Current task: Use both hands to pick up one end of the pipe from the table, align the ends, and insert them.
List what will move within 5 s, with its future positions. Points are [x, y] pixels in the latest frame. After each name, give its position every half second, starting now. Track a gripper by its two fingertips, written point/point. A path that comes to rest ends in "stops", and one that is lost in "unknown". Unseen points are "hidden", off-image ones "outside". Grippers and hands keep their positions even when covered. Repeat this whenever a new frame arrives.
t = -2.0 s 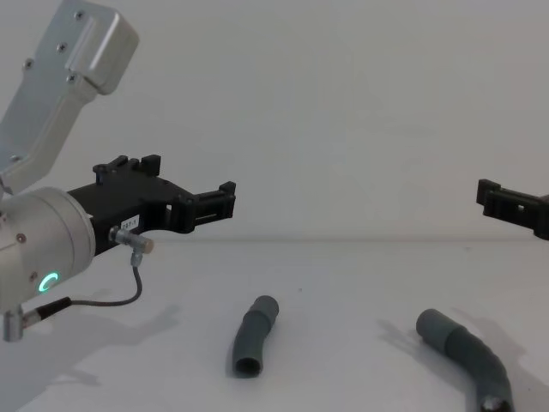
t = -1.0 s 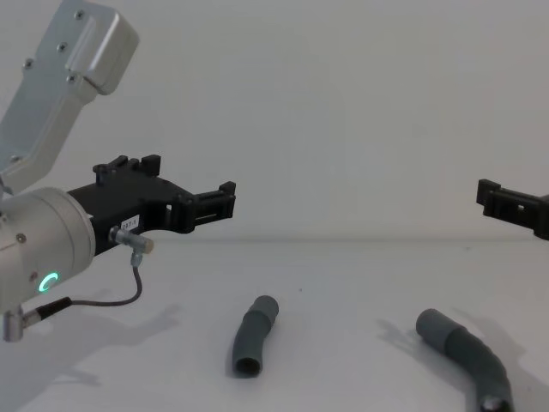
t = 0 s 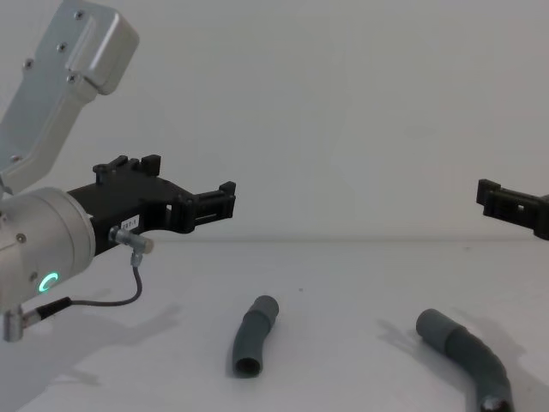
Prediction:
robot's left gripper: [155, 160]/[226, 188] [155, 160]/[226, 188] [171, 177]/[240, 208] [194, 206]/[260, 235] [202, 228]/[269, 253] [210, 255]/[277, 279] [220, 272]/[286, 295] [223, 286]/[289, 307] [224, 295]/[290, 315] [226, 300]/[288, 319] [239, 305]/[273, 316]

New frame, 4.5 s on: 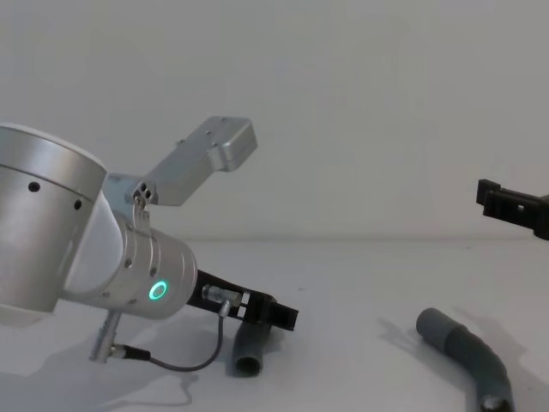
gray hose with white connector: [256, 331] [248, 330] stops
robot's left gripper: [226, 300]/[288, 319] [239, 305]/[273, 316] [244, 307]/[267, 314] stops
robot's right gripper: [487, 197]/outside [487, 197]/outside [487, 197]/outside [487, 197]/outside [486, 204]/outside [482, 233]/outside [473, 261]/[542, 240] [458, 302]/[525, 279] [447, 335]/[513, 311] [436, 354]/[502, 329] [429, 369]/[494, 343]

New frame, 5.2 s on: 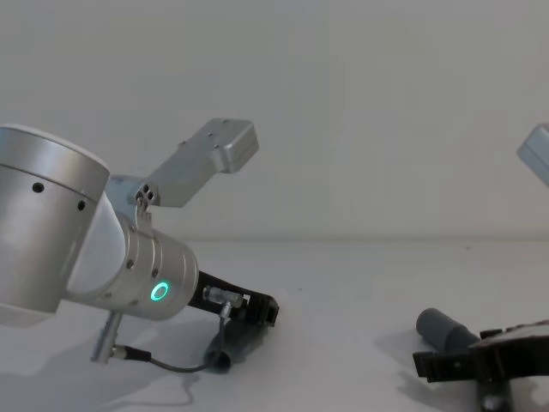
gray hose with white connector: [244, 330] [244, 330] [244, 330] [244, 325] [254, 273] [278, 241] [288, 223] [287, 221] [285, 225] [283, 229] [287, 231]
gray hose with wide cuff: [471, 358] [459, 359] [460, 362] [465, 355] [483, 306] [497, 275] [507, 263] [513, 261] [517, 259] [519, 256] [514, 251]
robot's left gripper: [244, 307]/[267, 314] [244, 307]/[267, 314] [244, 307]/[267, 314] [245, 302]/[268, 310] [259, 250]/[281, 260] [289, 214]/[309, 226] [307, 195]/[324, 210] [301, 191]/[313, 209] [303, 197]/[310, 218] [309, 205]/[312, 227] [315, 207]/[316, 230]
robot's right gripper: [428, 372]/[492, 346] [438, 370]/[477, 354] [449, 366]/[469, 358] [451, 359]/[470, 351] [465, 307]/[484, 299] [482, 276]/[497, 264] [492, 272]/[503, 255] [506, 275]/[512, 254] [512, 276]/[514, 253] [511, 275]/[512, 251] [505, 270]/[506, 245]

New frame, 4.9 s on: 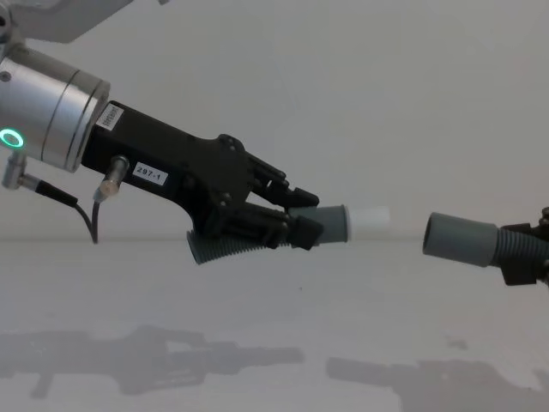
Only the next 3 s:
gray hose with white connector: [287, 231] [291, 231] [296, 232] [301, 233] [309, 236] [317, 239] [323, 240]
gray hose with wide cuff: [515, 251] [510, 250] [507, 247] [504, 246] [502, 246] [499, 245] [497, 245]
robot's left gripper: [314, 207]/[316, 230] [318, 207]/[320, 231] [323, 209]/[325, 233] [328, 208]/[330, 232] [336, 212]/[338, 236] [344, 215]/[346, 239] [352, 217]/[353, 242]
robot's right gripper: [506, 270]/[507, 246] [501, 269]/[502, 245] [497, 266]/[498, 242] [495, 266]/[496, 242] [491, 265]/[493, 242] [488, 263]/[490, 240] [485, 262]/[487, 238]

